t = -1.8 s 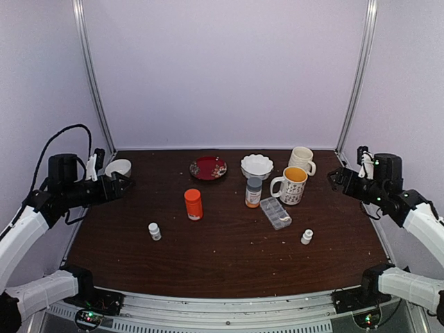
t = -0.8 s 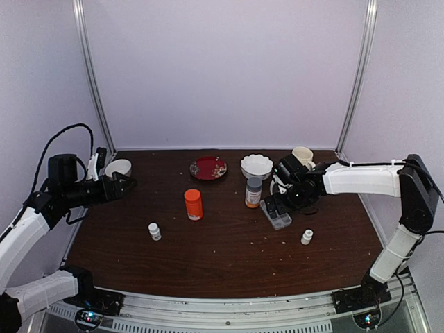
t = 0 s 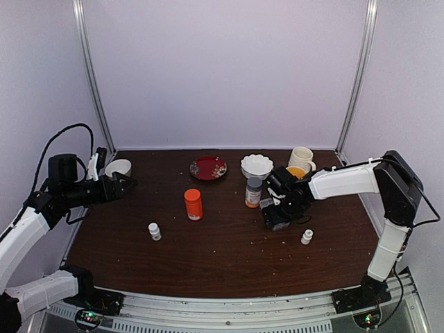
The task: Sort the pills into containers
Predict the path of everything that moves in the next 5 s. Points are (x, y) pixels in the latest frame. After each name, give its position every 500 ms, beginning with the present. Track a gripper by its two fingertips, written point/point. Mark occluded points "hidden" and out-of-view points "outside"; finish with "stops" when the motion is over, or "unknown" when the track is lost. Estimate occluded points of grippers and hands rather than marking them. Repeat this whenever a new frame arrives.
clear plastic pill organizer: (275, 214) (266, 217) (259, 219) (256, 220) (250, 222) (248, 224) (247, 224) (247, 224) (247, 224) (247, 224) (253, 212)
robot's left gripper: (121, 187)/(137, 182) (123, 189)/(138, 183) (150, 188)/(168, 190) (175, 185)/(197, 190) (192, 192)/(215, 198) (213, 203)/(238, 210) (225, 216)/(252, 223) (227, 226)/(253, 233) (232, 227)/(258, 235) (229, 230)/(248, 237) (233, 225)/(251, 231)
robot's right gripper: (267, 223)/(287, 217) (243, 241)/(265, 235) (265, 213)/(284, 215) (261, 205)/(278, 210) (245, 222)/(260, 224) (267, 207)/(282, 211) (284, 200)/(302, 205) (287, 203)/(305, 208) (288, 204)/(306, 209) (289, 202)/(307, 208) (283, 205)/(297, 210)

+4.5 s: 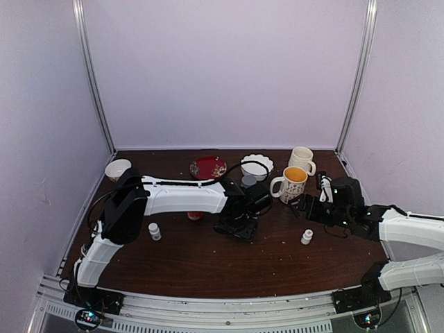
clear plastic pill organizer: (247, 224) (254, 211) (267, 204) (273, 201) (273, 200) (273, 199) (273, 197) (274, 198) (276, 199) (272, 192) (269, 186)
robot's left gripper: (229, 230)/(248, 237) (234, 224)/(253, 229) (252, 220)/(269, 224) (257, 216)/(273, 221) (256, 216)/(272, 222) (250, 211)/(268, 221) (241, 202)/(259, 216) (248, 214)/(266, 226) (258, 214)/(275, 225) (252, 208)/(269, 222) (250, 196)/(266, 213)
robot's right gripper: (289, 202)/(307, 208) (282, 205)/(296, 210) (277, 202)/(285, 210) (278, 202)/(283, 209) (278, 204)/(280, 208) (277, 206)/(278, 208) (275, 204)/(277, 209) (276, 200)/(279, 209) (279, 202)/(281, 206) (279, 205)/(280, 208) (278, 198)/(279, 201)

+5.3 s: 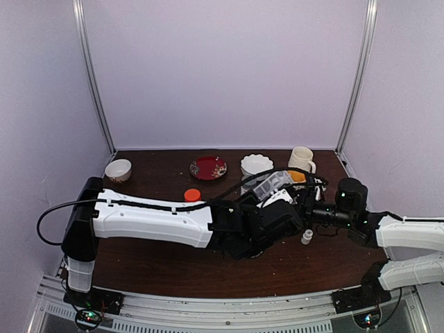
clear plastic pill organizer: (269, 188) (272, 197) (274, 201) (276, 205) (277, 203) (277, 203) (278, 203) stops
robot's left gripper: (248, 194)/(263, 211) (246, 204)/(263, 218) (250, 212)/(268, 224) (252, 213)/(270, 225) (252, 212)/(270, 225) (252, 213)/(269, 225) (252, 213)/(269, 225) (257, 215)/(274, 227) (257, 213)/(274, 225) stops
robot's right gripper: (276, 199)/(280, 210) (279, 200)/(282, 209) (280, 203)/(286, 214) (279, 205)/(283, 212) (281, 208)/(282, 210) stops

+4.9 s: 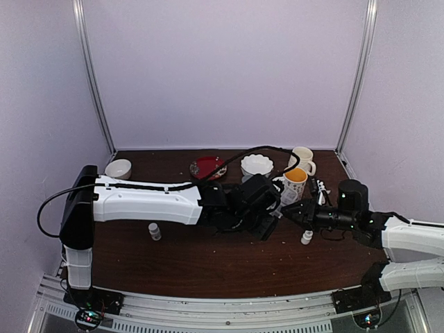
clear plastic pill organizer: (281, 203) (280, 203) (278, 202) (278, 204) (279, 213) (276, 217) (275, 222) (274, 225) (266, 233) stops
robot's left gripper: (256, 212)/(273, 224) (254, 211)/(271, 224) (253, 211)/(271, 223) (252, 210)/(272, 225) (250, 212)/(273, 229) (256, 214)/(275, 229) (263, 217)/(269, 221) (261, 217)/(262, 218) (250, 230)/(251, 230) (246, 233)/(251, 235) (240, 235)/(246, 237)
robot's right gripper: (281, 210)/(284, 214) (283, 208)/(285, 212) (283, 209)/(285, 211) (284, 209)/(284, 209) (283, 213)/(283, 213) (282, 211)/(282, 211) (281, 208)/(282, 208) (283, 208)/(287, 214) (281, 227)/(285, 230) (273, 235)/(273, 235) (277, 243)/(277, 243)

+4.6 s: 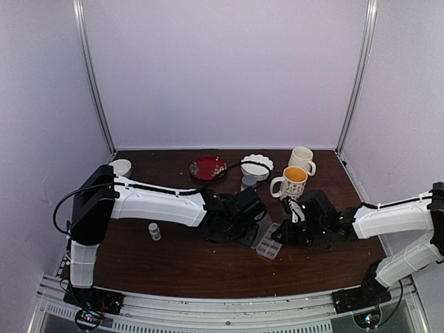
robot's left gripper: (245, 234)/(250, 236) (240, 235)/(246, 237) (234, 236)/(248, 240) (233, 228)/(246, 233) (255, 216)/(255, 216) (258, 224)/(258, 224) (256, 231)/(256, 231) (246, 227)/(247, 227) (224, 192)/(238, 197) (184, 183)/(212, 191) (179, 184)/(204, 189)
robot's right gripper: (272, 236)/(273, 236) (276, 243)/(277, 243) (276, 245)/(276, 245) (277, 244)/(277, 244) (277, 242)/(277, 242) (277, 242)/(277, 242) (277, 243)/(277, 243) (280, 228)/(280, 228) (302, 201)/(314, 200) (296, 206)/(323, 204) (295, 208)/(321, 206)

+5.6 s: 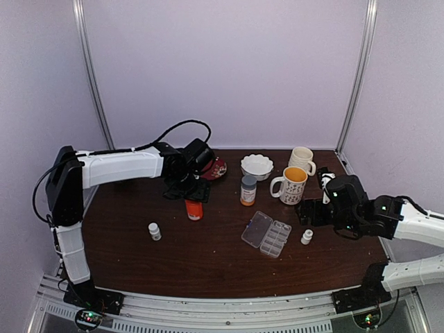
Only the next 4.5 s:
orange pill bottle: (194, 205) (194, 205) (211, 203) (253, 173) (263, 168) (267, 169) (268, 169) (267, 167) (266, 166) (262, 174)
robot's left gripper: (184, 194)/(205, 198) (187, 195)/(201, 197) (201, 192)/(214, 195) (240, 156)/(247, 154) (250, 156)/(255, 153) (252, 158)/(257, 155) (252, 158)/(257, 155) (252, 158)/(257, 155) (250, 155)/(255, 151) (244, 171)/(251, 163)
robot's right gripper: (295, 207)/(321, 205) (296, 207)/(321, 205) (283, 210)/(303, 207) (281, 199)/(285, 191) (285, 191)/(283, 181) (284, 191)/(282, 181) (280, 189)/(280, 183) (279, 189)/(279, 183) (273, 189)/(281, 175) (268, 195)/(280, 179)

